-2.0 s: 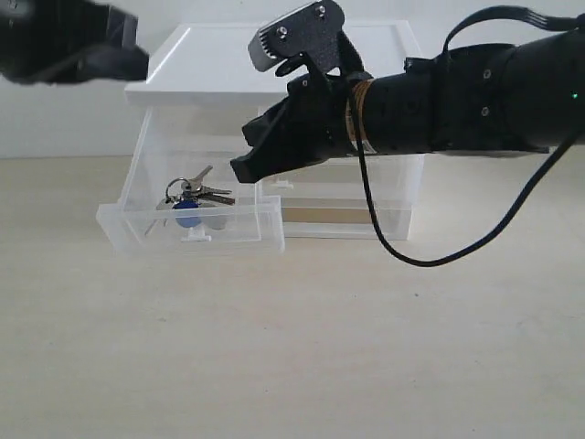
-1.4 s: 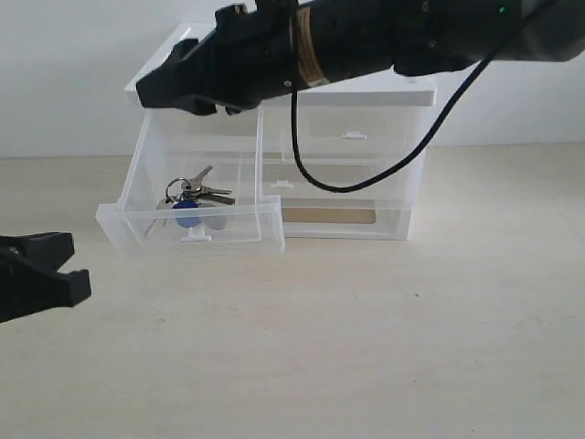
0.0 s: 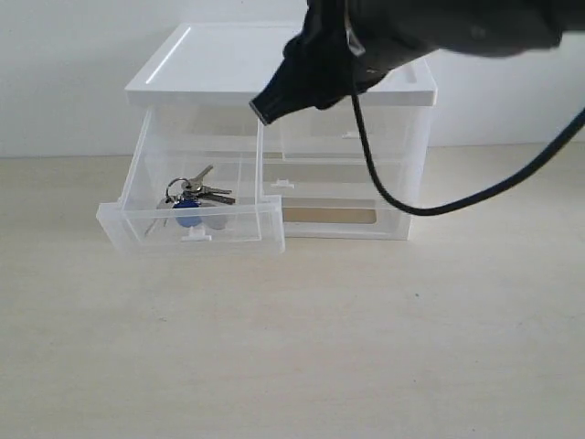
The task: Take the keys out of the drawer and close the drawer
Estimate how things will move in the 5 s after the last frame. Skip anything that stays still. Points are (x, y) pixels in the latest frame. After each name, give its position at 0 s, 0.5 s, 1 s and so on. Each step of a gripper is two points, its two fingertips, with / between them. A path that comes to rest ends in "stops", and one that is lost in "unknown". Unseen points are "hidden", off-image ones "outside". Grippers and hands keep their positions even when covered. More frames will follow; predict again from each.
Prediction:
bunch of keys with blue fob: (195, 198) (195, 198) (195, 198) (195, 202) (194, 199) (196, 191) (204, 184) (213, 179) (213, 185) (212, 191) (212, 192)
small clear plastic drawer: (195, 196) (195, 196) (195, 196) (195, 196) (195, 197) (196, 199) (197, 199) (200, 199) (201, 202) stops
robot's right gripper: (293, 74)/(324, 50) (190, 112)/(218, 89) (171, 171)/(192, 149) (177, 173)/(196, 150) (166, 197)/(179, 174) (202, 160)/(203, 157) (188, 132)/(188, 131) (175, 177)/(206, 144) (168, 199)/(190, 172) (190, 202)/(207, 180) (197, 188)/(198, 187)

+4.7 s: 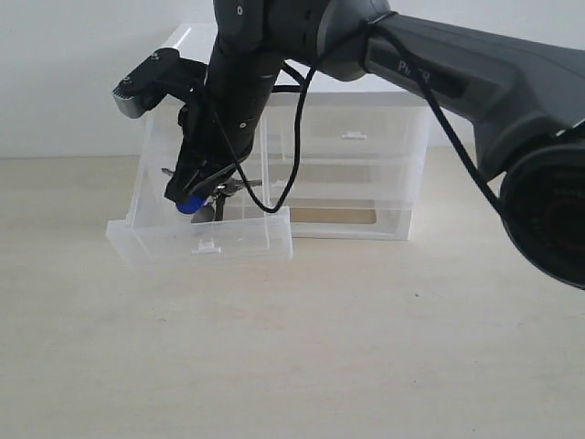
bunch of keys with blue fob: (212, 193) (213, 192) (214, 193) (216, 194) (215, 185) (214, 167) (213, 168) hidden hidden (209, 163) (194, 150)
small clear plastic drawer: (203, 206) (203, 204) (204, 204) (205, 207) (204, 206) (201, 205) (201, 205) (201, 205) (201, 205) (192, 200) (175, 178)
white plastic drawer cabinet: (282, 131) (284, 130) (284, 130) (284, 130) (284, 130) (284, 130) (284, 130) (284, 130) (284, 130) (280, 131) (269, 137)
robot's right gripper: (198, 192)/(200, 189) (197, 153)/(197, 152) (173, 187)/(199, 148) (194, 221)/(210, 179) (215, 146)/(215, 145) (182, 136)/(182, 135) (188, 151)/(201, 128) (86, 148)/(87, 147) (120, 260)/(121, 259) (187, 234)/(187, 234) (108, 172)/(108, 172)

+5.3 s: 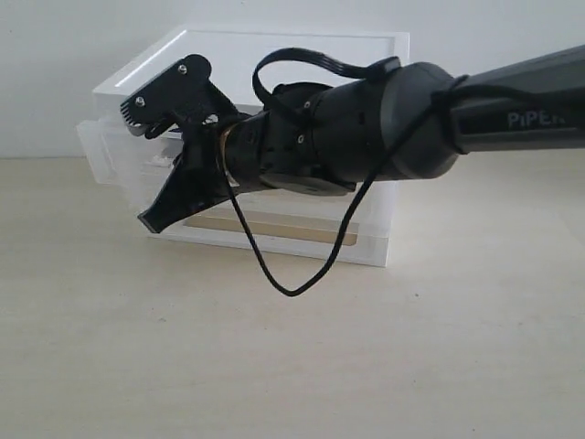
bunch of keys with blue fob: (190, 140) hidden (190, 140) (203, 138) (216, 135) (221, 134) (222, 132) (221, 145) (216, 173) (216, 178) (216, 178)
small clear plastic drawer: (169, 154) (169, 154) (169, 154) (183, 149) (197, 145) (202, 144) (203, 142) (203, 154) (198, 181) (195, 186) (195, 186)
white plastic drawer cabinet: (262, 142) (262, 142) (262, 142) (269, 135) (276, 129) stops
robot's left gripper: outside outside outside outside outside (193, 156)/(214, 199) (187, 132)/(202, 159) (198, 160)/(200, 165) (192, 218)/(194, 223) (214, 217)/(235, 269) (149, 54)/(190, 80)
robot's right gripper: (182, 169)/(182, 168) (145, 163)/(146, 162) (329, 189)/(330, 189) (405, 107)/(405, 107) (419, 105)/(419, 105) (427, 109)/(427, 109) (426, 107)/(426, 107) (426, 106)/(426, 106) (423, 112)/(423, 112) stops

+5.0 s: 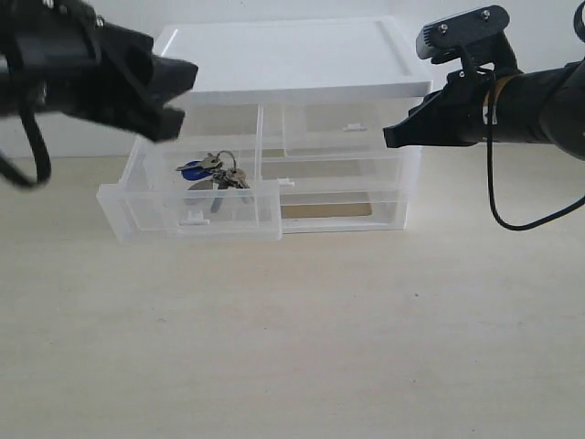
bunch of keys with blue fob: (216, 178) (216, 178) (216, 178) (215, 179) (210, 182) (203, 185) (202, 187) (201, 189) (199, 182) (186, 149) (153, 73)
small clear plastic drawer: (195, 186) (195, 186) (195, 186) (193, 186) (185, 187) (177, 188) stops
robot's left gripper: (149, 54)/(190, 80) (170, 126)/(203, 140) (195, 144)/(219, 166) (190, 144)/(211, 169) (197, 155)/(218, 179) (193, 160)/(210, 178) (190, 133)/(192, 135) (195, 158)/(222, 192) (202, 174)/(205, 178) (180, 126)/(182, 129) (128, 34)/(131, 37)

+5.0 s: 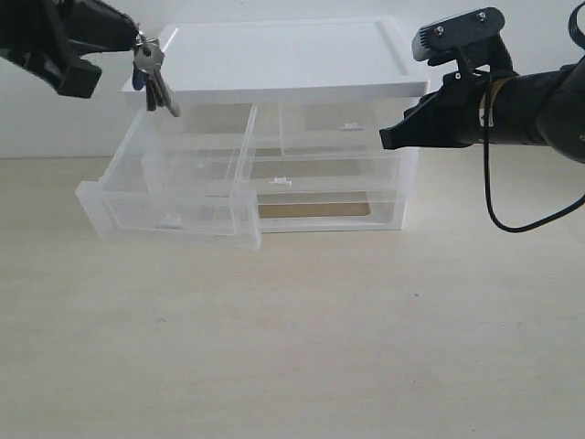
bunch of keys with blue fob: (153, 73) (211, 234) (269, 394) stops
small clear plastic drawer: (177, 187) (177, 187) (177, 187) (177, 187) (180, 185) (204, 143) (207, 131) stops
robot's left gripper: (128, 34)/(131, 37) (231, 227)/(233, 232) (274, 311)/(276, 315) (215, 305)/(224, 315) (167, 214)/(178, 220) (180, 140)/(190, 145) (194, 118)/(202, 122) (87, 139)/(92, 141) outside outside outside
robot's right gripper: (418, 113)/(418, 113) (418, 113)/(418, 113) (418, 113)/(418, 113) (418, 113)/(418, 113) (418, 113)/(418, 113) (418, 113)/(418, 113) (418, 113)/(418, 113) (412, 93)/(412, 93) (402, 94)/(403, 94) (287, 360)/(288, 359) (237, 437)/(255, 410)

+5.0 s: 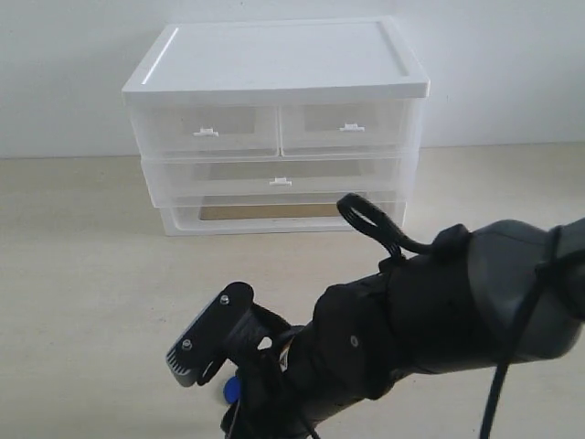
bunch of keys with blue fob: (269, 394) (272, 396) (277, 401) (278, 404) (279, 405) (281, 403) (282, 377) (275, 290) (278, 270) (306, 322) (309, 327)
robot's right gripper: (237, 437)/(255, 410) (232, 417)/(278, 360) (251, 378)/(266, 359) (252, 303)/(253, 302) outside/(308, 367) outside/(298, 359) (274, 397)/(282, 379) (276, 281)/(285, 265) (265, 258)/(275, 244) (272, 305)/(308, 259) (322, 259)/(325, 256)

